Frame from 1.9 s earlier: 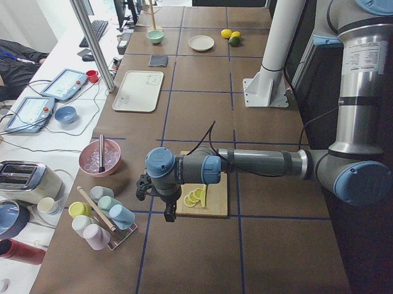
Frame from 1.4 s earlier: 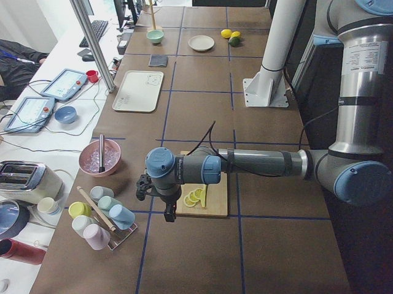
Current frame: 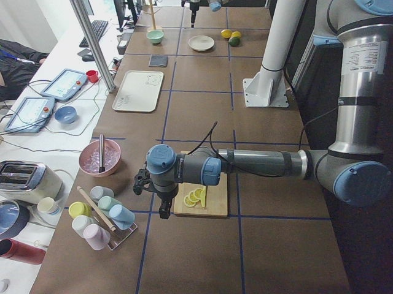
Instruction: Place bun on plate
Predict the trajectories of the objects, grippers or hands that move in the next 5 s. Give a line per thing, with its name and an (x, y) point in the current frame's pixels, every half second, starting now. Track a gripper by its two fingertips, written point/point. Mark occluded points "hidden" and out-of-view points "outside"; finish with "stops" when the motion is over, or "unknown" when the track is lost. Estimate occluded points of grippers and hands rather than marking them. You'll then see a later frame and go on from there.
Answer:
round cream plate: (201, 43) (201, 43) (201, 43) (201, 43) (202, 44) (198, 53) (195, 63) (193, 71) (197, 79) (200, 87) (200, 88)
robot's left gripper: (168, 214)/(173, 193) (168, 214)/(173, 193) (168, 214)/(173, 192) (167, 213)/(173, 192) (167, 213)/(173, 192) (167, 213)/(173, 192) (167, 213)/(173, 192) (167, 213)/(173, 192) (167, 213)/(173, 192) (167, 213)/(172, 191) (163, 199)/(169, 179)
robot's right gripper: (194, 29)/(195, 25) (200, 36)/(200, 31) (202, 39)/(202, 34) (203, 39)/(203, 36) (202, 38)/(202, 37) (199, 33)/(199, 33) (192, 44)/(193, 44) (197, 69)/(197, 68) (202, 78)/(202, 77) (203, 78)/(203, 78) (199, 71)/(201, 68)

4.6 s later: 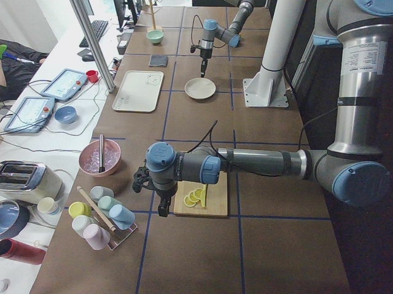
small white bun: hidden hidden (196, 156) (196, 156) (196, 156) (196, 156) (196, 156) (196, 155) (195, 152) (194, 138) (196, 116)
robot's left gripper: (167, 213)/(172, 191) (164, 193)/(169, 173) (180, 165)/(181, 148) (196, 160)/(195, 145) (199, 158)/(198, 144) (198, 160)/(197, 147) (198, 162)/(198, 149) (198, 160)/(198, 152) (198, 156)/(198, 152) (196, 145)/(196, 140) (192, 111)/(191, 108)
robot's right gripper: (203, 78)/(203, 77) (198, 69)/(200, 66) (192, 53)/(194, 46) (187, 37)/(187, 31) (186, 25)/(185, 19) (187, 21)/(186, 15) (187, 21)/(186, 15) (188, 21)/(187, 15) (188, 21)/(188, 15) (188, 18)/(188, 12) (190, 10)/(190, 5)

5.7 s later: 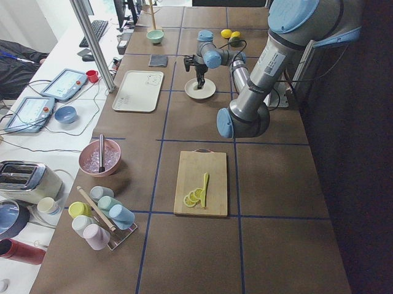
robot's left gripper: (199, 90)/(198, 87) (202, 88)/(202, 85) (203, 89)/(202, 86) (203, 91)/(202, 87) (200, 90)/(199, 81) (188, 95)/(189, 85) (170, 116)/(175, 105) (150, 149)/(159, 135) (150, 196)/(158, 176) (169, 221)/(174, 198) (174, 228)/(178, 204)

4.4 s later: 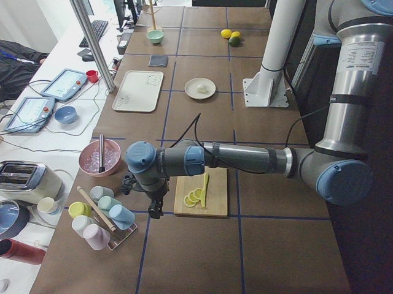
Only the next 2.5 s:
robot's left gripper: (167, 219)/(172, 197) (174, 228)/(178, 204) stops

